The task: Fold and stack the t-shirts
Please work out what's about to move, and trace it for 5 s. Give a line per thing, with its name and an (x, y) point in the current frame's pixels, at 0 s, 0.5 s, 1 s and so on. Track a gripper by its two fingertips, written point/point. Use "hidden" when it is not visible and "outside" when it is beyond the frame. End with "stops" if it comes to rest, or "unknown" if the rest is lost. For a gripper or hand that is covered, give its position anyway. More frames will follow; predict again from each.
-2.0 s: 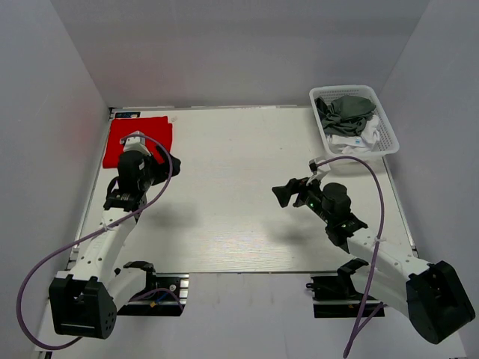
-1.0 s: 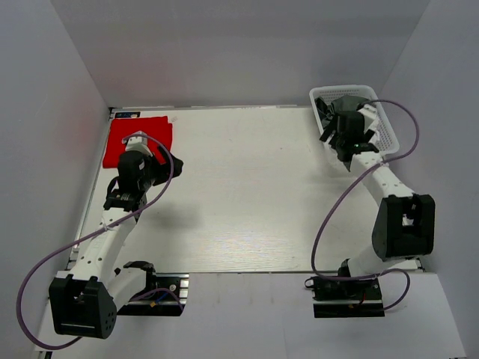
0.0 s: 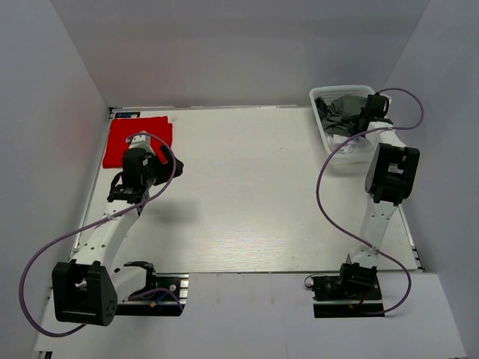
white t-shirt: (355, 137) (361, 131) (380, 97) (375, 107) (365, 129) (360, 135) (364, 129) (338, 63) (285, 116) (233, 184) (233, 184)
dark green t-shirt: (344, 115) (358, 102) (379, 58) (369, 75) (347, 115) (341, 126) stops
robot's left gripper: (161, 171)/(182, 164) (160, 169)/(181, 162) (159, 168)/(180, 160) (160, 168)/(181, 161) (162, 171)/(182, 164) (164, 173)/(184, 166) (164, 172)/(185, 165) (165, 168)/(185, 162) (162, 172)/(182, 163) (173, 190)/(190, 179) (201, 234)/(219, 228)
robot's right gripper: (359, 131)/(360, 132) (374, 100)/(374, 100) (415, 31)/(415, 31) (401, 52)/(401, 53) (364, 102)/(388, 108) (361, 132)/(372, 135) (376, 107)/(376, 107) (359, 17)/(359, 17) (281, 98)/(288, 96) (289, 160)/(309, 164) (285, 167)/(305, 170)

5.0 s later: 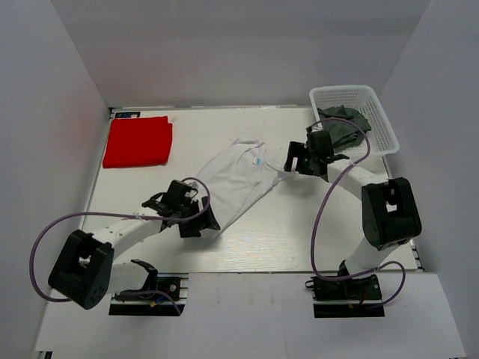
white t-shirt: (233, 184) (234, 183) (237, 182) (241, 148) (223, 88) (240, 164) (248, 168) (248, 169) (247, 172) (241, 183) (241, 184)
robot's left gripper: (201, 234)/(219, 228) (211, 229)/(211, 229) (207, 218)/(207, 218) (196, 110)/(196, 110) (150, 102)/(150, 102) (207, 233)/(225, 233) (214, 177)/(237, 176) (197, 158)/(218, 153) (190, 176)/(211, 170) (192, 225)/(213, 218) (191, 177)/(213, 169)
robot's right gripper: (285, 167)/(305, 170) (261, 146)/(281, 143) (259, 145)/(259, 145) (261, 79)/(261, 79) (309, 34)/(309, 34) (306, 172)/(313, 173) (280, 169)/(300, 168) (271, 200)/(291, 199) (275, 196)/(296, 196) (295, 176)/(317, 176) (279, 194)/(299, 193)

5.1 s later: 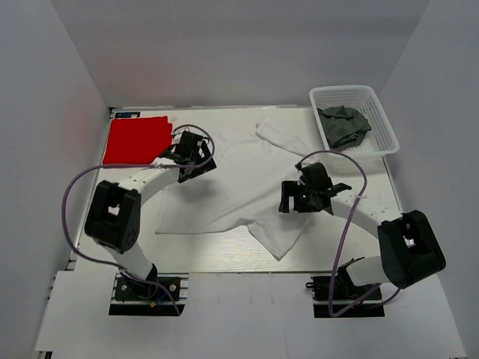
white t-shirt: (241, 185) (245, 174) (245, 174) (246, 174) (246, 175) (248, 182) (248, 182) (248, 183) (247, 186) (247, 181) (248, 172)
robot's left gripper: (190, 176)/(211, 167) (181, 171)/(200, 162) (186, 166)/(206, 158) (182, 216)/(201, 205) (179, 218)/(198, 205) (170, 214)/(190, 200) (167, 243)/(179, 232) (179, 233)/(179, 233) (174, 242)/(174, 242) (176, 216)/(176, 216) (169, 194)/(169, 194)
robot's right gripper: (280, 209)/(300, 208) (291, 182)/(312, 186) (291, 181)/(313, 181) (280, 222)/(299, 223) (294, 222)/(315, 230) (300, 214)/(322, 219) (305, 229)/(327, 239) (313, 243)/(314, 244) (315, 243)/(315, 243) (305, 211)/(305, 211) (302, 174)/(302, 174)

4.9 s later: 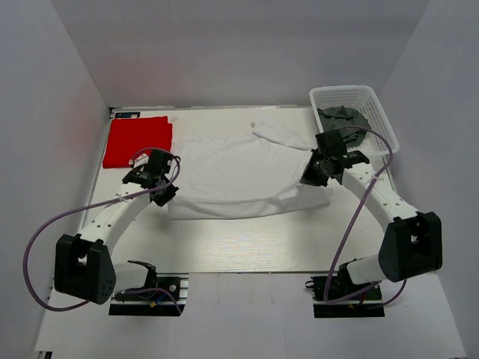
white t-shirt: (248, 173) (248, 170) (248, 168) (248, 168) (248, 168) (248, 169) (248, 181) (248, 197) stops
robot's left gripper: (170, 198)/(170, 198) (170, 186)/(170, 186) (160, 176)/(179, 163) (159, 193)/(179, 180) (160, 187)/(181, 175) (180, 190)/(199, 179) (173, 221)/(192, 208) (163, 181)/(182, 166) (162, 177)/(179, 166) (172, 174)/(177, 172) (176, 172)/(176, 172)
robot's right gripper: (302, 181)/(302, 181) (301, 163)/(301, 163) (281, 156)/(300, 161) (268, 172)/(286, 176) (260, 142)/(276, 150) (282, 171)/(301, 179) (288, 200)/(306, 209) (280, 162)/(301, 163) (267, 145)/(284, 138) (255, 148)/(270, 142) (255, 159)/(271, 152)

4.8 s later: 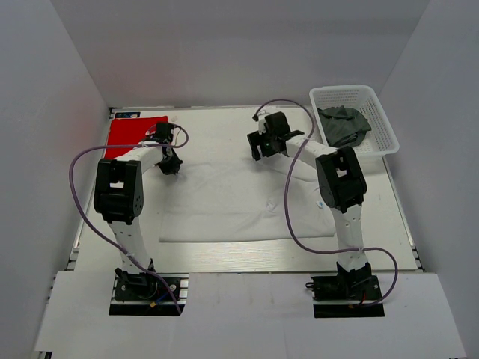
white t-shirt: (249, 199) (250, 198) (250, 197) (250, 197) (251, 194) (253, 189) (254, 188) (254, 188) (253, 186) (254, 180) (254, 180)
robot's right gripper: (253, 156)/(268, 149) (273, 143)/(292, 137) (281, 135)/(296, 131) (274, 147)/(285, 144) (280, 144)/(280, 144) (292, 138)/(296, 138) (283, 135)/(296, 133) (267, 146)/(281, 143) (273, 138)/(273, 137) (287, 121)/(304, 121) (279, 141)/(299, 140)

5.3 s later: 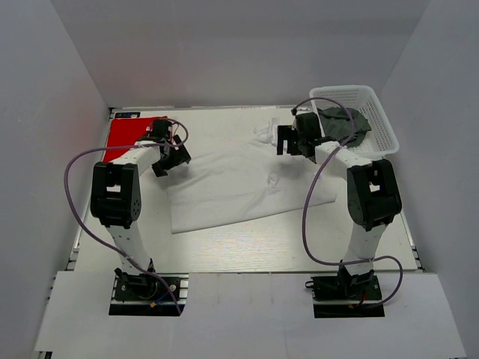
white t-shirt: (254, 180) (253, 182) (249, 209) (248, 218) (249, 218) (249, 217) (252, 210) (253, 206) stops
robot's left gripper: (167, 173)/(186, 163) (180, 168)/(198, 158) (185, 218)/(204, 208) (179, 212)/(199, 201) (185, 210)/(204, 200) (184, 211)/(203, 200) (184, 211)/(203, 200) (183, 208)/(202, 197) (158, 186)/(179, 173) (153, 193)/(164, 185) (164, 187)/(164, 187)
robot's right gripper: (278, 149)/(299, 148) (276, 180)/(296, 182) (279, 216)/(299, 220) (270, 224)/(289, 225) (268, 186)/(290, 190) (262, 183)/(282, 186) (280, 153)/(299, 159) (272, 144)/(290, 148) (262, 120)/(281, 120) (259, 135)/(275, 133) (274, 137)/(274, 137)

